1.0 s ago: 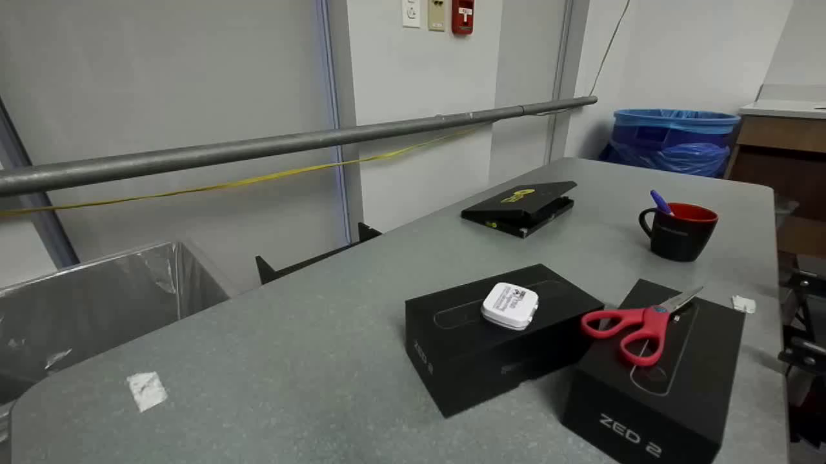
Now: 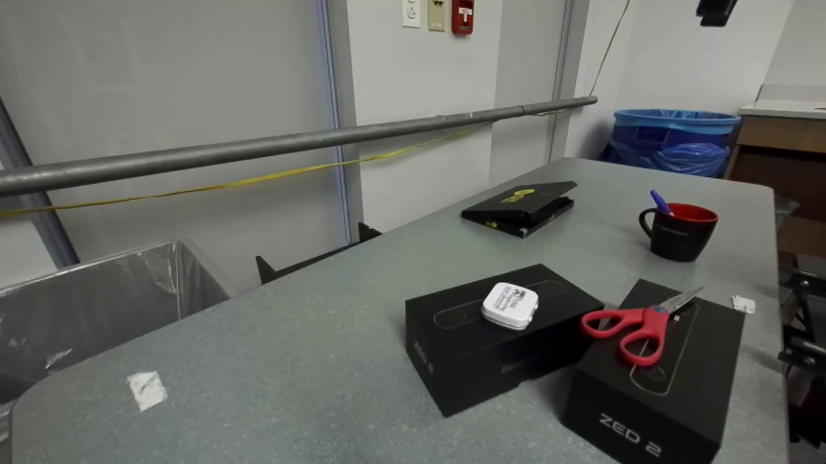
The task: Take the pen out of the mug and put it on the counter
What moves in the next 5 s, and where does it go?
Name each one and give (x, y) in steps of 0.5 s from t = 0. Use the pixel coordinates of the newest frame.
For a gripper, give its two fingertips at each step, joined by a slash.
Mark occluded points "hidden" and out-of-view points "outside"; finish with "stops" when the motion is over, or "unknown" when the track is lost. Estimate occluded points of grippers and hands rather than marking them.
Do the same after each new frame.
gripper: (713, 23)/(710, 14) (726, 81)/(723, 79) (728, 84)/(725, 82) (728, 87)/(725, 86) (714, 131)/(708, 139) (712, 152)/(705, 162) (697, 171)/(690, 183) (666, 183)/(654, 197) (657, 189)/(643, 204) (653, 196)/(646, 204) (651, 200)/(649, 202)

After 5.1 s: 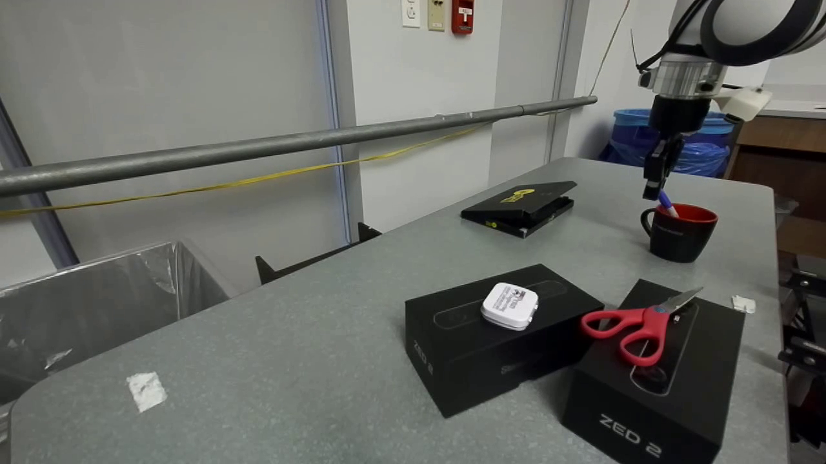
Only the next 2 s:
blue-capped pen: (676, 219) (693, 172) (675, 181) (645, 221) (617, 257)
gripper: (652, 196)/(650, 198) (674, 144)/(672, 145) (650, 138)/(649, 138) (611, 209)/(609, 211) (597, 237)/(595, 239)

